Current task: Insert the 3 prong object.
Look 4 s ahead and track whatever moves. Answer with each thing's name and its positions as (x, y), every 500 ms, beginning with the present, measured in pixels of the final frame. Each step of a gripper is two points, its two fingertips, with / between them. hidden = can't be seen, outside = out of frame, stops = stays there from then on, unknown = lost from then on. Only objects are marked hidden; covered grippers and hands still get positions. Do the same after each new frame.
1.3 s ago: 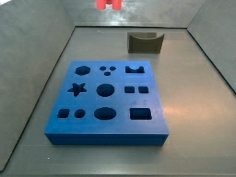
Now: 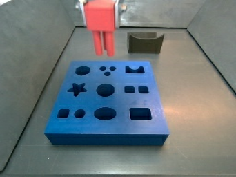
red three-prong peg: (102, 24) (101, 38) (103, 43) (104, 48) (105, 50) (105, 52) (105, 56) (105, 61) (105, 64)
robot gripper: (85, 26)/(117, 28) (87, 39)/(115, 43) (91, 41)/(115, 48) (95, 43)/(115, 53) (98, 44)/(114, 56) (100, 46)/(112, 59) (101, 51)/(110, 64) (100, 57)/(109, 70) (100, 61)/(108, 74)

